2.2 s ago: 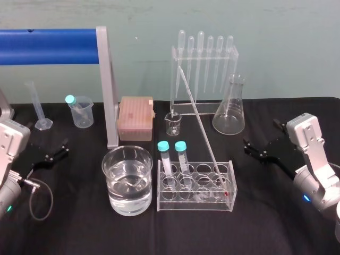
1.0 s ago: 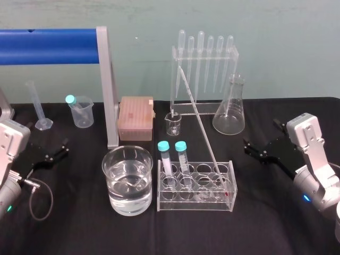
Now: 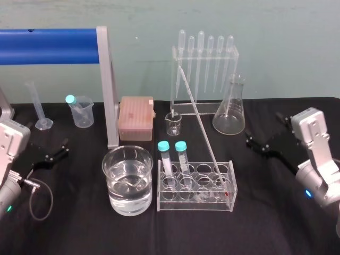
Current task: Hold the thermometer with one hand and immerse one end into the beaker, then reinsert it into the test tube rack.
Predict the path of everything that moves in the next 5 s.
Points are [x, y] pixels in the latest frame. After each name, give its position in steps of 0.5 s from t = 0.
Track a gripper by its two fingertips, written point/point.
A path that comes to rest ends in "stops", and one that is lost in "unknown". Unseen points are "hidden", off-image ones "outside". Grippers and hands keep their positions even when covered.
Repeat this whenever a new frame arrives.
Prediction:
robot's right gripper: [246, 129]/[276, 114] [229, 84]/[262, 66] [192, 79]/[222, 60] [180, 86]/[208, 70] [172, 95]/[199, 80] [171, 96]/[197, 83] [171, 103]/[196, 89] [171, 103]/[196, 90] [173, 101]/[194, 90] [179, 98]/[189, 93] [185, 97]/[187, 96]

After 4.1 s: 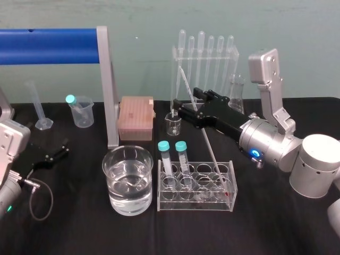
glass thermometer with red bulb: [203, 131] [204, 129] [205, 127] [206, 124] [206, 90] [207, 56] [187, 47] [154, 57] [133, 73] [120, 92] [114, 107]
robot's right gripper: [174, 101]/[193, 90] [181, 98]/[188, 94] [185, 97]/[187, 96] [188, 91]/[191, 90] [199, 58]/[202, 57] [211, 1]/[213, 1] outside [146, 10]/[147, 8] [113, 31]/[115, 30] [99, 56]/[101, 54] [98, 76]/[99, 74]

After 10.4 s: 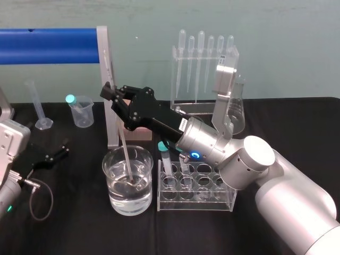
glass thermometer with red bulb: [118, 117] [118, 117] [118, 117] [118, 117] [118, 105] [117, 90] [125, 78] [165, 81] [205, 84] [236, 89] [232, 102]
robot's right gripper: [102, 87]/[104, 85] [102, 87]/[104, 85] [102, 87]/[104, 85] [102, 87]/[104, 85] [102, 87]/[104, 85] [101, 76]/[103, 74] [107, 32]/[108, 30] outside [232, 37]/[234, 35] [233, 55]/[235, 53] [225, 68]/[227, 67]

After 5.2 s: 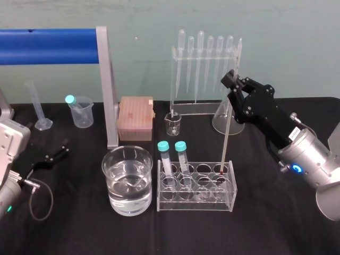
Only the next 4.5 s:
glass thermometer with red bulb: [231, 107] [227, 119] [225, 123] [223, 126] [222, 127] [210, 129] [207, 129] stops
robot's right gripper: [226, 73]/[228, 72] [221, 86]/[223, 85] [218, 91]/[220, 90] [215, 96]/[216, 95] [214, 97]/[216, 96] [209, 99]/[216, 94] [204, 102]/[221, 90] [214, 98]/[238, 85] [255, 123]/[284, 120] [253, 130]/[282, 128]

